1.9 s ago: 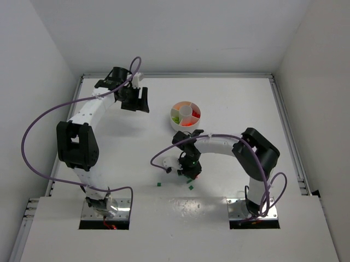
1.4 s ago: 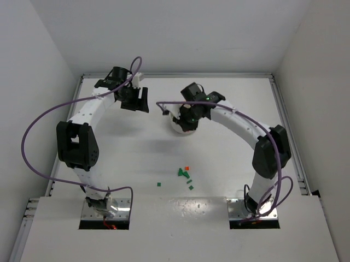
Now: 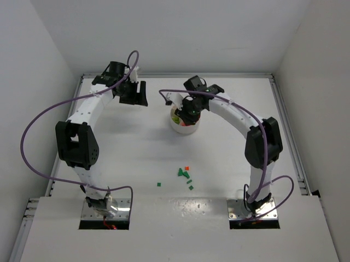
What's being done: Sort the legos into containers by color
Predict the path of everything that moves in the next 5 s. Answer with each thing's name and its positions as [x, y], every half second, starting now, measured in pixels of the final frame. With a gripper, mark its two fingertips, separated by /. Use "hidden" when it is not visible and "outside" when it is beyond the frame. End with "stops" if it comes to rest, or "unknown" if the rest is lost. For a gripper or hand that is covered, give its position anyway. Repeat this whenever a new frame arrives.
small orange lego: [187, 168] [187, 168] [187, 168] hidden hidden hidden hidden [188, 118] [187, 120] [187, 124] [187, 124]
robot's left gripper: [135, 103]/[147, 105] [134, 103]/[147, 105] [133, 103]/[146, 105] [133, 103]/[146, 105] [132, 105]/[146, 106] [132, 105]/[146, 107] [126, 104]/[143, 106] [125, 96]/[142, 98] [125, 98]/[142, 100] [131, 101]/[146, 105] [170, 144]/[175, 155]
robot's right gripper: [186, 124]/[187, 121] [197, 165]/[197, 160] [192, 171]/[192, 164] [187, 171]/[188, 164] [186, 169]/[186, 163] [185, 168]/[185, 166] [174, 146]/[175, 144] [183, 119]/[184, 118] [185, 119]/[187, 117] [187, 123]/[190, 119] [218, 136]/[222, 133]

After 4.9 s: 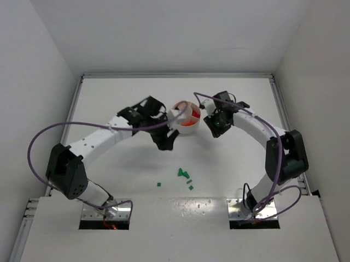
robot's left gripper: [167, 137]/[172, 148] [176, 157]/[181, 172] [176, 161]/[182, 176] [178, 162]/[182, 174] [179, 165]/[181, 172] [187, 133]/[190, 139] [189, 104]/[194, 109] [185, 105]/[191, 110] [183, 104]/[190, 109] [178, 100]/[188, 106] [142, 85]/[160, 89]
robot's right gripper: [214, 136]/[218, 132] [223, 135]/[228, 133] [222, 135]/[227, 132] [222, 135]/[227, 132] [221, 134]/[226, 132] [219, 132]/[224, 130] [219, 129]/[223, 127] [218, 129]/[223, 128] [218, 130]/[222, 128] [213, 133]/[217, 131] [185, 164]/[188, 158]

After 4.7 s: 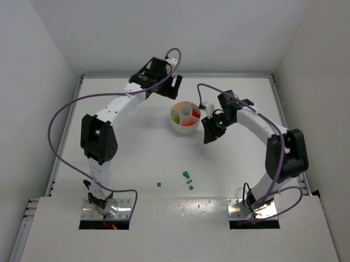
stepped green lego: [186, 175] [184, 171] [182, 167] [180, 163] [185, 115] [186, 111] hidden hidden hidden hidden hidden
robot's left gripper: [163, 89]/[177, 95] [133, 93]/[152, 96] [114, 101]/[134, 102] [115, 103]/[135, 105] [122, 91]/[141, 95] [126, 93]/[144, 97] [128, 93]/[146, 97] [142, 100]/[156, 109] [185, 160]/[186, 169] [188, 171]/[190, 182] [188, 178]/[191, 186]
robot's right gripper: [204, 143]/[207, 140] [185, 175]/[188, 167] [187, 179]/[190, 172] [185, 167]/[185, 166] [189, 117]/[189, 116] [189, 114]/[190, 113] [186, 113]/[190, 109] [202, 129]/[205, 126] [227, 146]/[231, 144] [238, 140]/[244, 139] [238, 140]/[243, 139]

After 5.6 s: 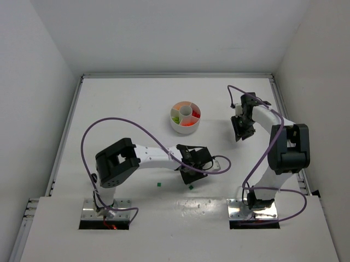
robot's left gripper: [188, 179]/[190, 183] [190, 165]/[190, 166] [186, 89]/[187, 90] [186, 104]/[187, 104] [183, 107]/[189, 111] [178, 99]/[186, 103] [122, 84]/[140, 85] [106, 113]/[125, 114] [79, 119]/[100, 113] [75, 123]/[95, 116] [77, 123]/[96, 116]
robot's right gripper: [237, 140]/[242, 139] [235, 140]/[240, 140] [230, 140]/[234, 139] [226, 140]/[237, 138] [224, 141]/[234, 139] [220, 136]/[224, 134] [193, 155]/[194, 147] [170, 174]/[167, 167] [172, 190]/[169, 182] [163, 188]/[163, 180] [160, 187]/[161, 180]

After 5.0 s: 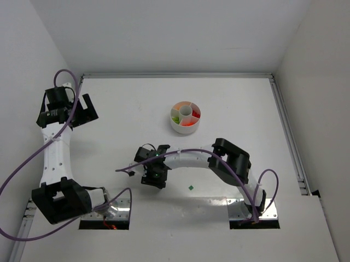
robot's right gripper: [160, 187]/[161, 180] [158, 186]/[159, 179] [156, 188]/[157, 181] [153, 191]/[155, 180] [154, 189]/[156, 178] [157, 184]/[159, 175] [160, 186]/[161, 176] [160, 184]/[161, 180] [160, 183]/[160, 182] [165, 181]/[165, 181] [174, 160]/[174, 160]

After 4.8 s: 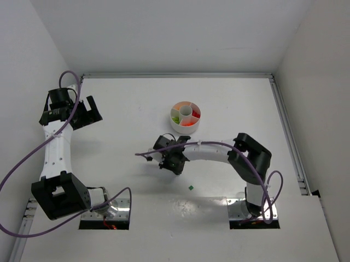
robot's left gripper: [83, 125]/[101, 118] [85, 126]/[103, 119] [100, 120]/[118, 120] [101, 120]/[119, 122] [98, 121]/[117, 123] [98, 121]/[117, 123] [98, 121]/[117, 123] [97, 117]/[117, 119] [99, 114]/[118, 115] stops
robot's right gripper: [176, 172]/[177, 171] [168, 135]/[168, 134] [191, 152]/[193, 146] [197, 196]/[194, 184] [193, 192]/[190, 179] [191, 189]/[189, 182] [184, 187]/[183, 184] [162, 169]/[162, 167] [175, 125]/[176, 123] [181, 113]/[182, 111] [183, 111]/[187, 107]

